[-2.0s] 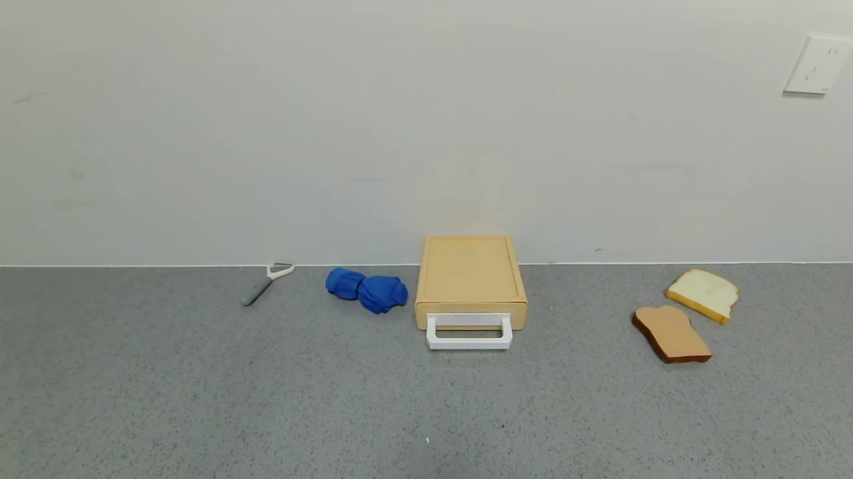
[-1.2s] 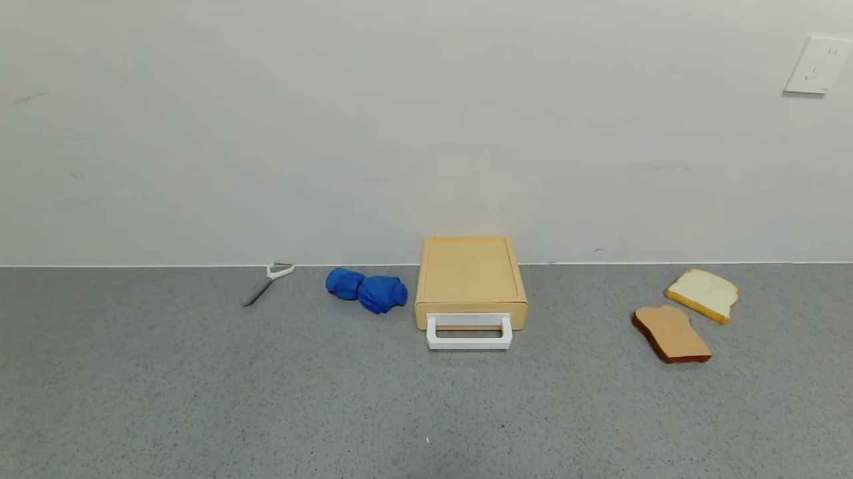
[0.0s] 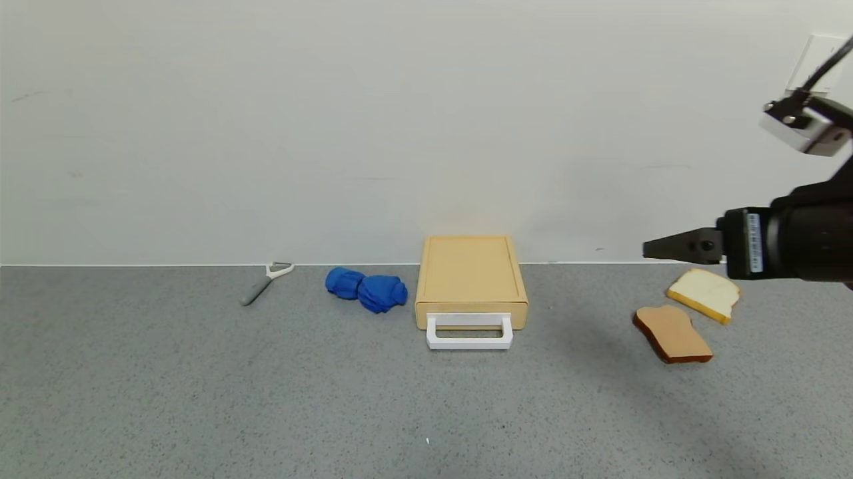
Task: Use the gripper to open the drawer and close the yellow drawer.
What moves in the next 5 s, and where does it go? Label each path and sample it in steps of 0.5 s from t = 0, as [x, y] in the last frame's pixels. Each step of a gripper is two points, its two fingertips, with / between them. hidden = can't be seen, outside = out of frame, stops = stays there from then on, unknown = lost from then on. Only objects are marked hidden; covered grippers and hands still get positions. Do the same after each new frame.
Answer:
yellow drawer with white handle: [471, 293] [471, 293] [471, 293] [471, 293] [471, 293] [471, 293] [471, 293] [471, 294] [471, 297] [471, 306] [472, 319]
robot's right gripper: [652, 253]/[726, 252] [546, 290]/[595, 261] [502, 311]/[535, 273] [460, 330]/[493, 292] [443, 347]/[475, 311] [436, 356]/[469, 321] [434, 361]/[467, 328] [433, 364]/[466, 331] [433, 376]/[467, 343] [435, 394]/[469, 358] [437, 422]/[472, 381]

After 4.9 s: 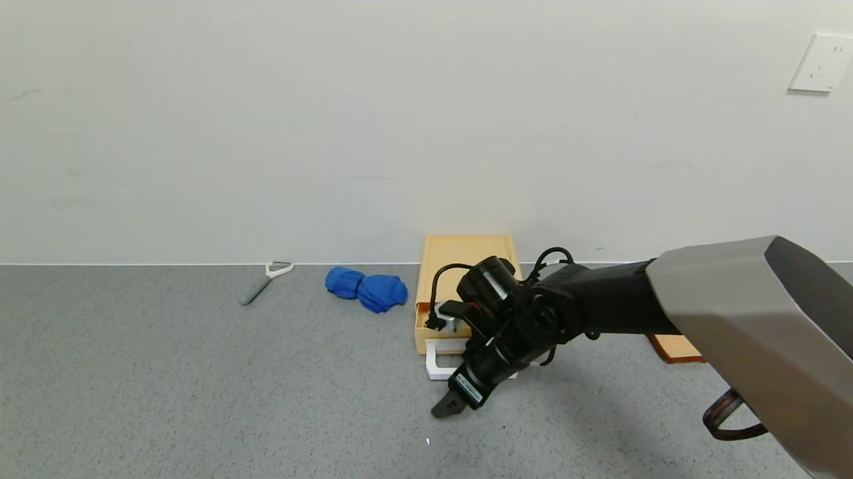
yellow drawer with white handle: [472, 315] [473, 329] [474, 343] [475, 358] [476, 364] stops
robot's right gripper: [437, 415]/[471, 375] [434, 437]/[471, 394] [433, 455]/[474, 410] [433, 478]/[476, 429] outside/[477, 437] [429, 478]/[476, 426] [457, 451]/[505, 393] [546, 369]/[593, 330] [586, 319]/[636, 300] [592, 317]/[642, 303] [593, 319]/[642, 305]

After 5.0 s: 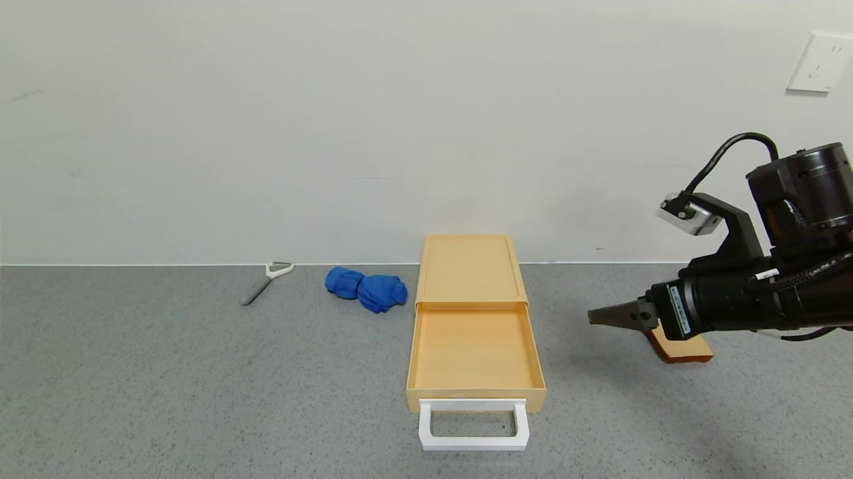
robot's right gripper: [593, 319]/[642, 305] [582, 334]/[639, 321] [542, 381]/[617, 372] [503, 421]/[581, 411] [468, 460]/[529, 407] outside/[483, 408] outside/[472, 418] outside/[469, 419] outside/[466, 417] [448, 477]/[467, 408] [451, 462]/[469, 396]

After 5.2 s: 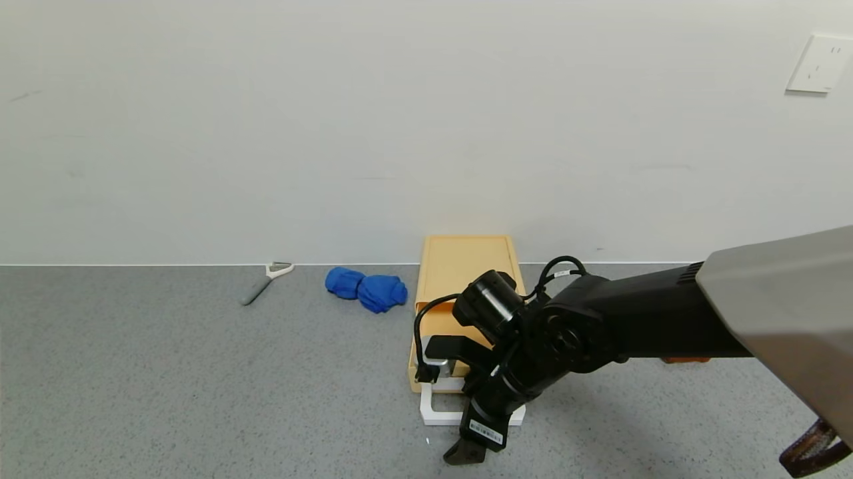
yellow drawer with white handle: [473, 347] [473, 338] [473, 325] [472, 313] [471, 302] [471, 296] stops
robot's right gripper: [454, 453]/[472, 389] [454, 436]/[473, 376] [455, 413]/[476, 359] [458, 393]/[480, 344] [456, 373]/[479, 329] [457, 369]/[480, 327] [459, 363]/[482, 322] [459, 363]/[482, 322] [460, 359]/[487, 318] [483, 328]/[531, 296] [530, 309]/[587, 285]

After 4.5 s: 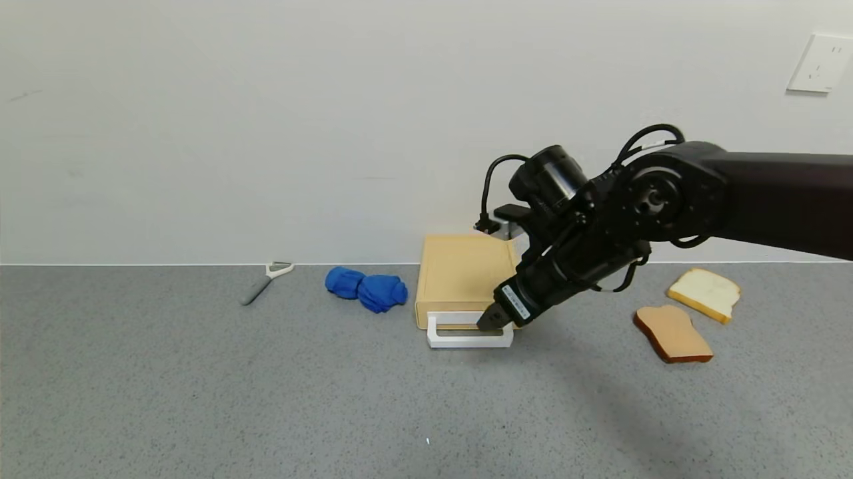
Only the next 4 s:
robot's right gripper: [480, 331]/[526, 298] [528, 311]/[586, 286] [575, 311]/[637, 286] [694, 339]/[766, 310] outside outside outside outside outside

